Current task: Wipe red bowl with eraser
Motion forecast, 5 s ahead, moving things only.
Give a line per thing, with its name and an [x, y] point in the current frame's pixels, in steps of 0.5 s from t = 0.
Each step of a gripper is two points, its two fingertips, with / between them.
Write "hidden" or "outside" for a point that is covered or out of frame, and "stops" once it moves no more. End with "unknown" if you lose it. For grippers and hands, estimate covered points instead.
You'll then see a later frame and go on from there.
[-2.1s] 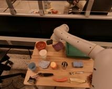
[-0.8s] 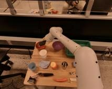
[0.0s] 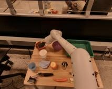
black eraser: [42, 45] [40, 44] [39, 43] [37, 43] [35, 44] [37, 46] [39, 46] [40, 45] [40, 44] [38, 43] [36, 44]
robot's right gripper: [42, 44]/[42, 44] [40, 44]/[40, 43] [40, 42]/[40, 42] [38, 42]/[37, 42] [36, 43]/[36, 43] [37, 45]/[37, 44] [40, 46]/[39, 45] [41, 45]/[41, 44] [41, 43]/[41, 43] [39, 42]/[39, 42] [36, 43]/[35, 42]

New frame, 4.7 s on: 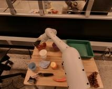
black eraser: [37, 43] [34, 44] [37, 46] [40, 47] [40, 46] [39, 45] [37, 44] [36, 44] [38, 45] [39, 45] [40, 46]
robot's right gripper: [38, 42]/[37, 42] [35, 44]/[35, 43] [37, 45]/[37, 45] [40, 46]/[40, 45] [41, 45]/[41, 44] [41, 42]/[41, 41] [39, 42]/[39, 42] [36, 42]/[36, 42] [37, 43]/[37, 43] [40, 45]/[40, 44] [41, 44]/[41, 44]

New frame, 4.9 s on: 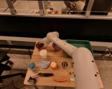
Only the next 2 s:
robot's right gripper: [41, 45]/[41, 44] [40, 43]/[40, 42] [42, 44]/[39, 42] [45, 46]/[38, 39] [44, 46]/[37, 38]

